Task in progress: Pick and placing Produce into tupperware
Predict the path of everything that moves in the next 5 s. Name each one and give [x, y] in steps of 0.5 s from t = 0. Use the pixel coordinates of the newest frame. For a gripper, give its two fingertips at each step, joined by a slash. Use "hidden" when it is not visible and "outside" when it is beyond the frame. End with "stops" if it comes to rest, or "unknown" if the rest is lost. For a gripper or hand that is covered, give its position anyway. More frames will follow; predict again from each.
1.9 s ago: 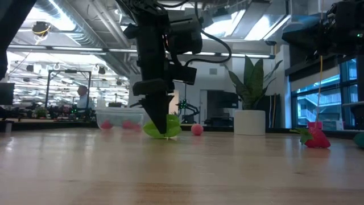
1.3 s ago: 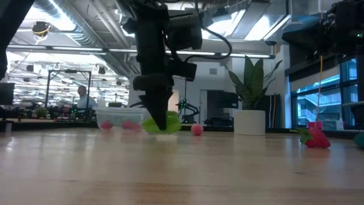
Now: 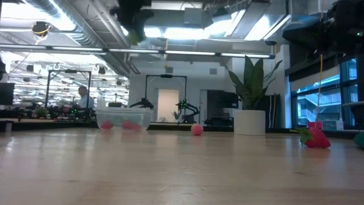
green toy lettuce leaf: [134, 36] [130, 80] [126, 94] [122, 110] [121, 121] stops
robot's left gripper: [134, 36]/[141, 39] [130, 79]/[136, 83] [124, 106]/[130, 110] [123, 106]/[128, 110] [120, 101]/[126, 108] [131, 86]/[135, 90] [142, 75]/[145, 78] [177, 8]/outside outside outside outside
robot's right gripper: [283, 34]/[283, 35] [283, 34]/[283, 35] [283, 34]/[283, 35] [283, 34]/[283, 35] [283, 34]/[283, 35] [283, 34]/[283, 35] [283, 33]/[283, 34] [297, 9]/[296, 11] outside [286, 33]/[286, 35] [298, 67]/[298, 69]

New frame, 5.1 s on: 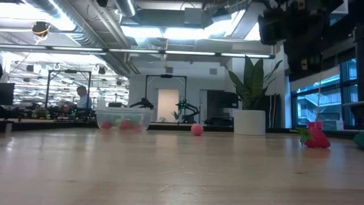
red toy strawberry with green leaves: [314, 138] [314, 138] [314, 138] [314, 138] [314, 138] [314, 138] [314, 138] [314, 138] [314, 138] [290, 112] [259, 93]
robot's right gripper: [293, 62]/[293, 64] [287, 47]/[287, 68] [311, 1]/[298, 48] [323, 86]/[325, 102] [328, 133]/[323, 136] [323, 148]/[317, 148] [321, 150]/[319, 149] [323, 150]/[319, 150] [323, 151]/[320, 150] [322, 143]/[319, 144] [237, 63]/[239, 76]

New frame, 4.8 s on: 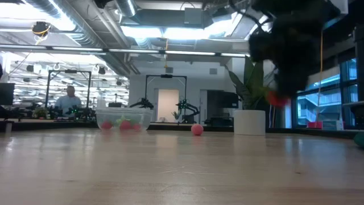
red toy strawberry with green leaves: [275, 97] [235, 86] [194, 76] [154, 65] [149, 114] [140, 118] [140, 119] [139, 121] [132, 128] stops
robot's right gripper: [281, 104]/[282, 111] [197, 12]/[198, 26] [174, 10]/[177, 19] [147, 65]/[152, 70] [144, 115]/[149, 118] [135, 121]/[141, 124] [134, 120]/[141, 123] [136, 121]/[142, 124] [135, 121]/[143, 125] [146, 39]/[151, 49] [199, 0]/[201, 11]

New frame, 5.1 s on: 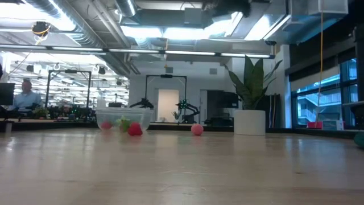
red toy strawberry with green leaves: [133, 128] [133, 128] [133, 128] [133, 128] [133, 128] [133, 128] [133, 128] [133, 128] [133, 128] [133, 128] [131, 111]
robot's left gripper: outside [136, 6]/outside [136, 55]/[133, 52] [136, 90]/[132, 89] [137, 116]/[134, 119] [138, 122]/[136, 124] [139, 130]/[137, 133] [136, 133]/[134, 136] stops
robot's right gripper: outside/[212, 11] [260, 7]/[260, 22] [265, 15]/[263, 31] [265, 15]/[263, 31] [266, 16]/[264, 31] [268, 13]/[264, 29] stops

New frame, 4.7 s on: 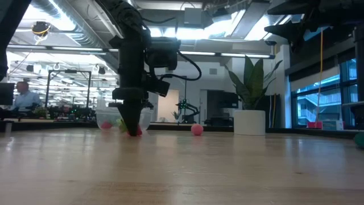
red toy strawberry with green leaves: [133, 128] [131, 100] [129, 72] [127, 64] [126, 87] [126, 109] [125, 123] stops
robot's left gripper: [135, 133]/[134, 135] [132, 130]/[130, 132] [132, 85]/[132, 85] [136, 59]/[140, 58] [129, 85]/[134, 86] [135, 89]/[138, 89] [164, 41]/[165, 39] [176, 21]/[176, 8] [179, 30]/[180, 18] [198, 57]/[201, 54] [200, 97]/[203, 99]
robot's right gripper: [268, 13]/[264, 29] [268, 13]/[264, 29] [268, 13]/[264, 29] [267, 5]/[263, 22] [267, 4]/[263, 21] stops

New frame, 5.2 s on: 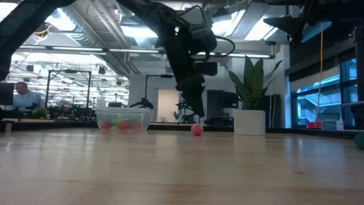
round pink toy fruit: [197, 130] [197, 130] [197, 130] [197, 130] [197, 130] [197, 130] [197, 130] [195, 104] [192, 40] hidden hidden
robot's left gripper: [198, 111]/[201, 114] [194, 122]/[198, 125] [197, 125]/[202, 128] [197, 130]/[202, 133] [196, 131]/[200, 134] [197, 132]/[199, 133] [197, 132]/[199, 133] [197, 130]/[198, 132] [197, 52]/[200, 51] [150, 2]/[153, 1] [132, 44]/[135, 44]

